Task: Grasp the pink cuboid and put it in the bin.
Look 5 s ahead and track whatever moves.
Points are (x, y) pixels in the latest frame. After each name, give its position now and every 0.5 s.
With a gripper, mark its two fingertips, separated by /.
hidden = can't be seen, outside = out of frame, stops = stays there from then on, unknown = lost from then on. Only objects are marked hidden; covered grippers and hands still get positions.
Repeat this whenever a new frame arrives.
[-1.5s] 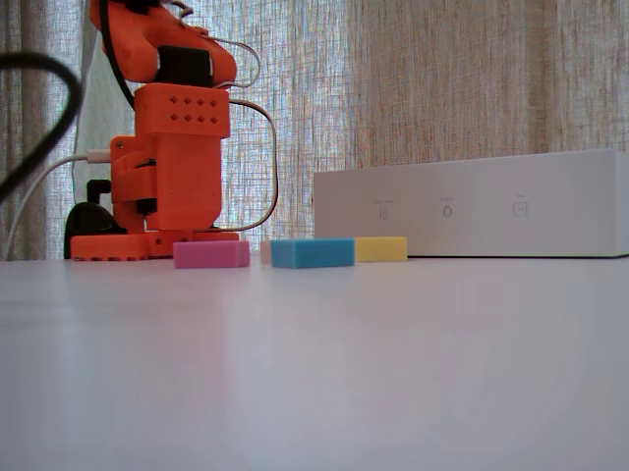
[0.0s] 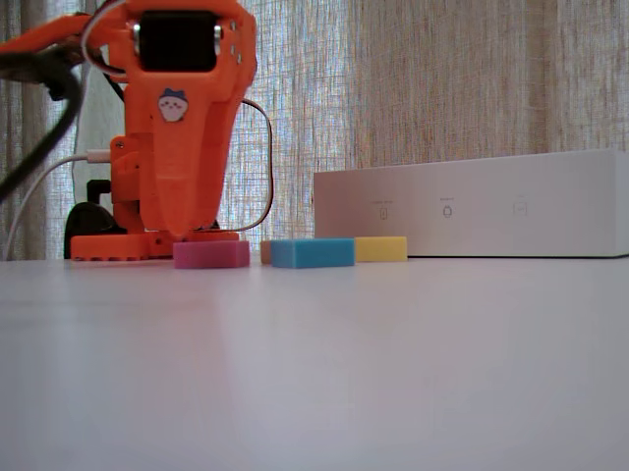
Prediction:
pink cuboid: (211, 254) (211, 254) hidden hidden hidden (436, 163) hidden hidden hidden hidden hidden
orange gripper: (183, 241)/(179, 236) (197, 262)/(197, 269) outside outside outside (409, 166)/(490, 145) outside (225, 96)/(253, 17) (222, 152)/(234, 117) (219, 189)/(221, 184) (218, 189)/(220, 184)

